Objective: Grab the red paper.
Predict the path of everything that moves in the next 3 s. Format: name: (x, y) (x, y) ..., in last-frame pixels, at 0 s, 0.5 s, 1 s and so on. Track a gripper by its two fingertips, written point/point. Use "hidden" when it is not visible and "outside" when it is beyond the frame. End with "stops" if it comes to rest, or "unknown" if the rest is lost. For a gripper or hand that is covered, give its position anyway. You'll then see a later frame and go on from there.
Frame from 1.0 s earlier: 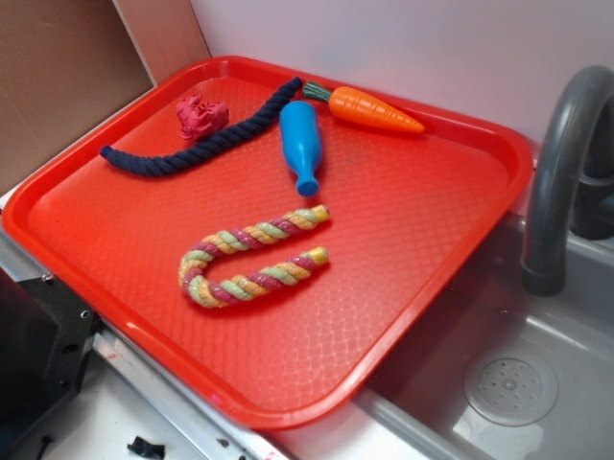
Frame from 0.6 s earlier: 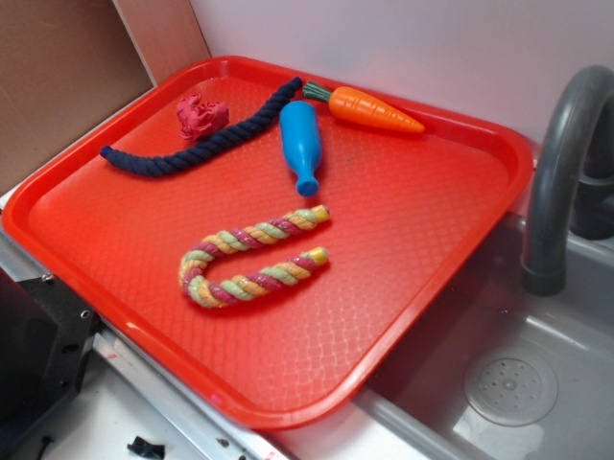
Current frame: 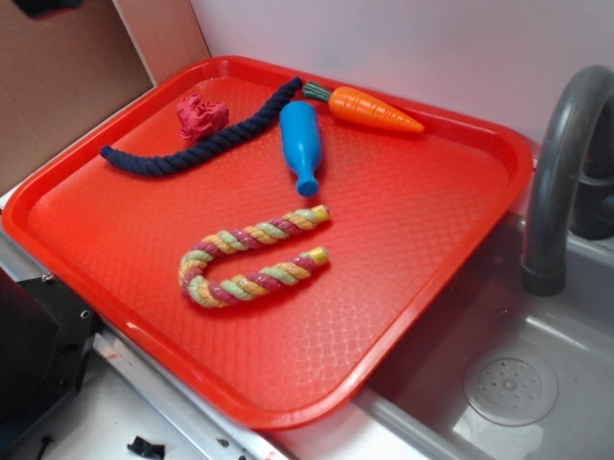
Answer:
crumpled red paper: (201, 117) (201, 117) (201, 117) (201, 117) (199, 118) (188, 110) (144, 52)
robot's right gripper: outside (75, 51)/(146, 12) (125, 89)/(187, 57) (165, 127)/(222, 100) (176, 139)/(231, 113) (184, 134)/(221, 117) (155, 53)/(194, 47)

